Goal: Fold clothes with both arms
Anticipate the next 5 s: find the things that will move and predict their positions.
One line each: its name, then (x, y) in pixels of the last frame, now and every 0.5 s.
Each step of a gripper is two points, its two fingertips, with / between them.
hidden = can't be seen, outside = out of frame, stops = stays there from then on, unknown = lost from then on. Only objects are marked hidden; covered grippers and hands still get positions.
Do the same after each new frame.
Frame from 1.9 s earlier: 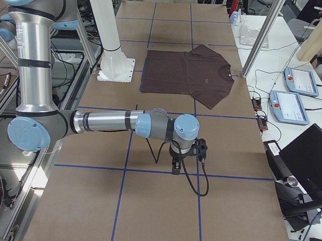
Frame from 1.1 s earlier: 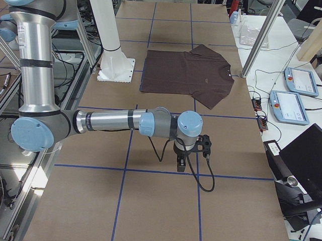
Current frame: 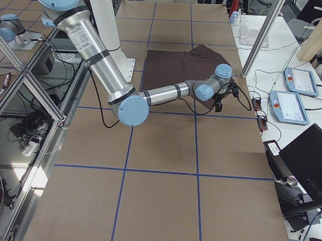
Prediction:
robot's left gripper: outside outside outside outside outside outside outside outside outside outside (206, 11)/(205, 15)
robot's right gripper: (214, 101)/(217, 112) (213, 98)/(215, 109) (210, 101)/(212, 110) (209, 102)/(211, 111) (209, 106)/(210, 108) (210, 105)/(210, 105) (213, 93)/(213, 93) (209, 78)/(209, 78) (207, 74)/(207, 74) (207, 71)/(208, 76) (208, 72)/(209, 81)

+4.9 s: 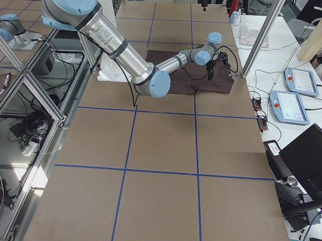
robot's left gripper: (206, 6)/(204, 10) (206, 26)/(205, 31) (202, 40)/(203, 45) (201, 41)/(202, 46) (200, 43)/(201, 48) (200, 44)/(201, 48) (202, 47)/(202, 47) (206, 40)/(206, 40) (210, 48)/(210, 48) (209, 60)/(209, 60) (208, 58)/(209, 62)
robot's right gripper: (207, 70)/(209, 79) (207, 80)/(210, 90) (207, 83)/(209, 93) stops

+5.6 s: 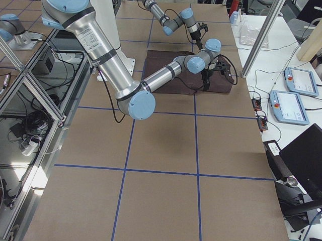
robot's left gripper: (202, 50)/(203, 54) (191, 36)/(191, 41) (183, 29)/(182, 34) (182, 29)/(181, 34) (182, 29)/(182, 34) (183, 30)/(182, 34) (183, 30)/(182, 34) (183, 30)/(182, 34) (183, 30)/(182, 35) (182, 30)/(182, 35) (173, 37)/(174, 42)
robot's right gripper: (204, 80)/(205, 90) (182, 77)/(181, 87) (160, 78)/(157, 87) (149, 85)/(146, 93) (143, 87)/(140, 95) (142, 86)/(139, 94) (142, 89)/(140, 93) (142, 89)/(140, 93) (141, 91)/(141, 91) (143, 88)/(143, 88) (143, 87)/(143, 88)

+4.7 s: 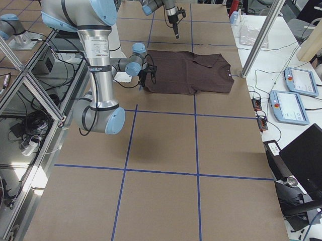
dark brown T-shirt: (187, 72) (187, 72) (187, 72) (187, 72) (187, 72) (187, 72) (187, 72) (187, 72) (186, 71) (183, 69) (181, 68)
robot's left gripper: (178, 33)/(179, 38) (170, 38)/(172, 42) (158, 40)/(161, 45) (147, 47)/(149, 52) (146, 49)/(148, 53) (146, 49)/(148, 53) (146, 50)/(148, 53) (147, 52)/(147, 52) (147, 51)/(147, 51) (144, 43)/(144, 43) (134, 35)/(134, 35)
robot's right gripper: (144, 86)/(143, 86) (143, 89)/(143, 89) (143, 90)/(143, 90) (144, 88)/(144, 88) (145, 86)/(144, 86) (145, 86)/(145, 86) (145, 86)/(145, 86) (145, 86)/(145, 86) (145, 85)/(145, 85) (143, 80)/(143, 80) (134, 71)/(134, 71)

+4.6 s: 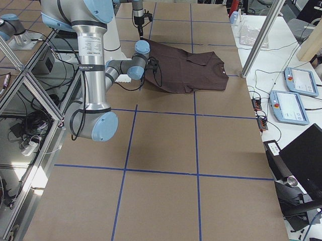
dark brown T-shirt: (182, 69) (181, 68) (180, 67) (183, 67) (187, 67) (191, 67) stops
robot's left gripper: (142, 41)/(142, 41) (133, 34)/(133, 34) (147, 31)/(147, 31) (168, 31)/(168, 31) (184, 36)/(184, 36) (192, 39)/(192, 39) (195, 37)/(195, 37) (197, 39)/(197, 39) (198, 41)/(198, 41) stops
robot's right gripper: (142, 77)/(142, 78) (134, 70)/(134, 70) (156, 66)/(155, 66) (180, 67)/(180, 67) (196, 69)/(196, 69) (204, 74)/(204, 74) (209, 75)/(209, 76) (213, 73)/(213, 74) (216, 74)/(216, 74) stops

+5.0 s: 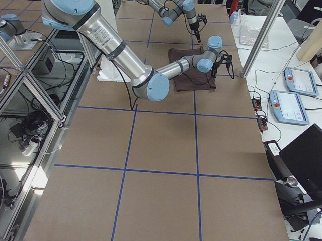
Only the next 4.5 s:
dark brown T-shirt: (192, 69) (192, 69) (192, 69) (192, 69) (192, 69) (187, 72) (176, 78) (166, 85) (160, 88) (160, 88)
robot's left gripper: (198, 38)/(199, 43) (198, 37)/(200, 42) (198, 36)/(199, 41) (198, 35)/(199, 41) (198, 35)/(200, 40) (198, 35)/(200, 40) (198, 35)/(200, 40) (198, 35)/(200, 40) (193, 38)/(195, 43) (167, 53)/(171, 57)
robot's right gripper: (215, 73)/(215, 77) (204, 73)/(202, 83) (185, 79)/(183, 88) (178, 83)/(177, 91) (178, 86)/(176, 93) (177, 90)/(177, 90) (170, 91)/(170, 91) (139, 94)/(139, 95) (127, 84)/(124, 90) (146, 67)/(142, 78)

